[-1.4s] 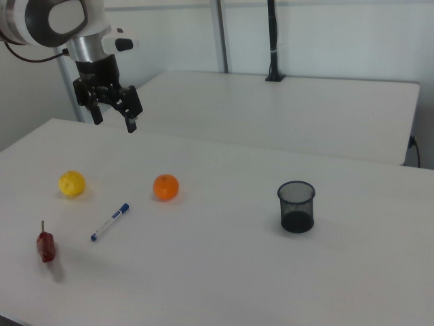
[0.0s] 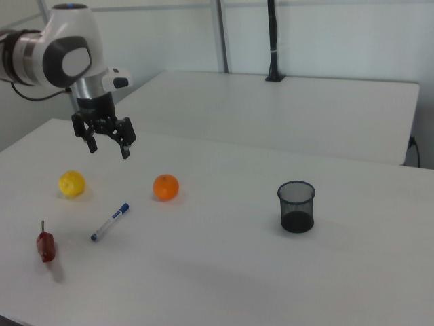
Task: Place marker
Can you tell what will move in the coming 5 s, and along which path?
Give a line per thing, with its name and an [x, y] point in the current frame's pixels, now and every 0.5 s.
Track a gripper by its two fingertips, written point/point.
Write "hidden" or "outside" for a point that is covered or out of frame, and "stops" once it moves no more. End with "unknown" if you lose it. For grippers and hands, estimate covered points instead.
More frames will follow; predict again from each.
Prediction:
blue and white marker: [110, 222] [110, 222] [110, 222] [110, 222] [110, 222] [111, 217] [113, 210] [115, 202] [113, 175] [135, 145] [173, 122]
gripper: [125, 157]/[95, 152] [125, 178]/[97, 173] [124, 192]/[98, 187] [125, 205]/[101, 202] [119, 215]/[106, 214] [119, 220]/[109, 219] [117, 220]/[113, 219] [121, 205]/[117, 204] [117, 174]/[113, 173] [130, 138]/[125, 137] [182, 118]/[177, 117]

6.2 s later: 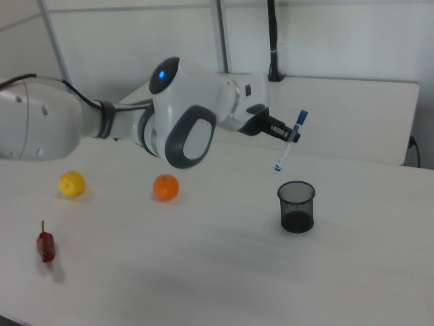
blue and white marker: [291, 141] [297, 157] [302, 170] [302, 175] [301, 188] [300, 202] stops
gripper: [295, 137]/[290, 135] [303, 154]/[299, 151] [305, 168]/[301, 165] [305, 170]/[300, 168] [308, 172]/[293, 165] [311, 173]/[286, 161] [307, 157]/[282, 143] [232, 144]/[209, 130] [156, 139]/[134, 126] [133, 130]/[109, 120] [140, 126]/[112, 118]

